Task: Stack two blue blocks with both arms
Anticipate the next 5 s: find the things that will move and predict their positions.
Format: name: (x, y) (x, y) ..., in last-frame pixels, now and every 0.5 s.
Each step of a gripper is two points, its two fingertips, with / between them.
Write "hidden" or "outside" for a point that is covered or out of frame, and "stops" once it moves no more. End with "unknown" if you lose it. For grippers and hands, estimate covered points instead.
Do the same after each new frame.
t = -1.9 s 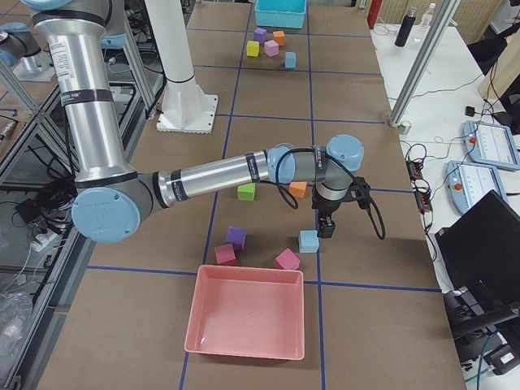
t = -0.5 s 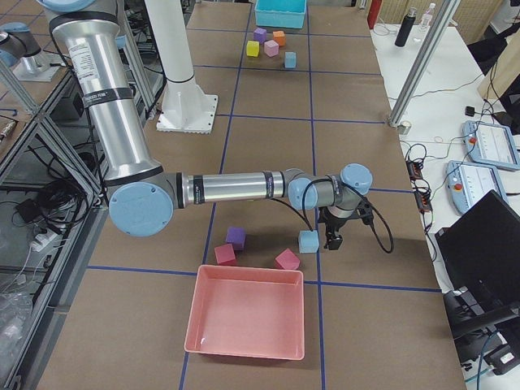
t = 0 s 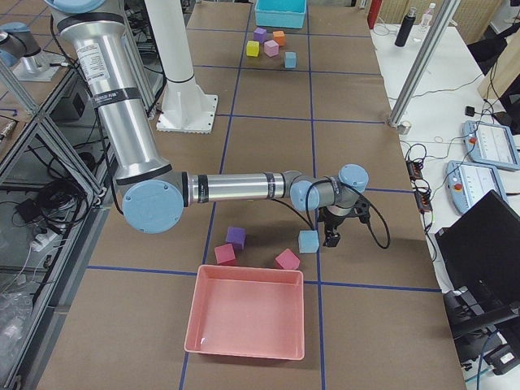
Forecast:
light blue block: (309, 241) (309, 241) (309, 241) (309, 241) (309, 240) (310, 224) (312, 182) (312, 145) (300, 123) (288, 102) (287, 102)
robot's left gripper: outside outside outside outside outside outside outside (304, 17)/(304, 24) (303, 39)/(304, 46) (300, 51)/(303, 58) (295, 55)/(298, 62)
robot's right gripper: (320, 222)/(325, 244) (315, 228)/(321, 250) (311, 231)/(316, 253) (308, 232)/(313, 254) (307, 234)/(311, 252) (310, 229)/(314, 243) (320, 191)/(323, 204) (311, 137)/(311, 148) (300, 109)/(299, 118) (289, 100)/(287, 109) (286, 99)/(284, 107)

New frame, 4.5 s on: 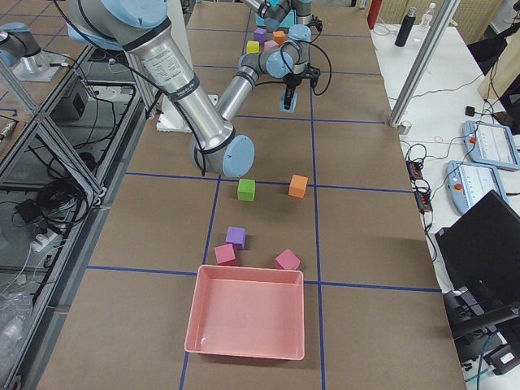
robot's left gripper: (301, 51)/(303, 58) (295, 55)/(298, 62) (291, 53)/(294, 60) (290, 51)/(293, 60) (288, 46)/(292, 55) (287, 44)/(291, 54) (287, 45)/(291, 55) stops

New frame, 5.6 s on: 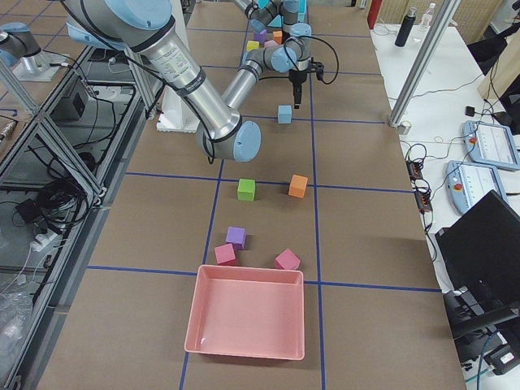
light blue block: hidden hidden (288, 61) (289, 64) (288, 73) (288, 82) (289, 92) (290, 101) (289, 102) stops
robot's left gripper: (284, 55)/(290, 63) (284, 57)/(289, 65) (285, 59)/(288, 65) (288, 60)/(291, 66) (291, 65)/(292, 72) (288, 80)/(288, 87) (287, 94)/(288, 102) (289, 100)/(290, 108) (288, 100)/(289, 108) (285, 101)/(286, 109) (284, 101)/(284, 109)
robot's right gripper: (296, 96)/(297, 109) (311, 105)/(313, 119) (327, 129)/(332, 147) (337, 150)/(344, 170) (336, 179)/(343, 202) (330, 209)/(338, 235) (327, 228)/(335, 255) (329, 231)/(338, 258) stops

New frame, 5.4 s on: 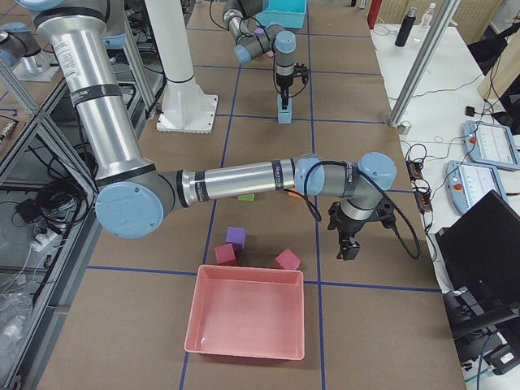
robot's left gripper: (283, 101)/(284, 109) (283, 100)/(283, 110) (284, 92)/(284, 104) (294, 55)/(292, 65) (313, 14)/(309, 22) outside outside outside outside stops
robot's right gripper: (331, 230)/(340, 257) (331, 230)/(339, 257) (331, 230)/(339, 257) (330, 231)/(339, 257) (329, 231)/(337, 258) (318, 229)/(325, 256) (303, 221)/(309, 248) (294, 216)/(298, 243) (293, 218)/(297, 245) (295, 217)/(299, 243) (294, 226)/(296, 252)

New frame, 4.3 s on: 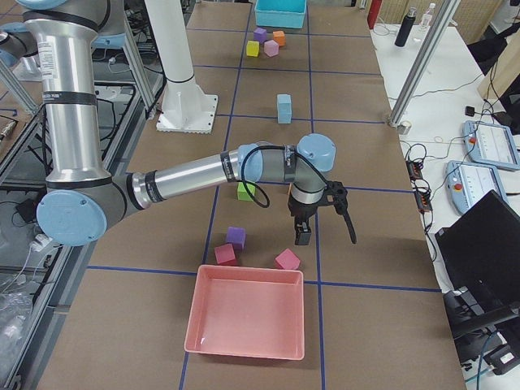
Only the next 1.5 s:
robot's right gripper: (294, 217)/(299, 243) (294, 222)/(296, 249) (294, 228)/(296, 255) (294, 228)/(297, 255)

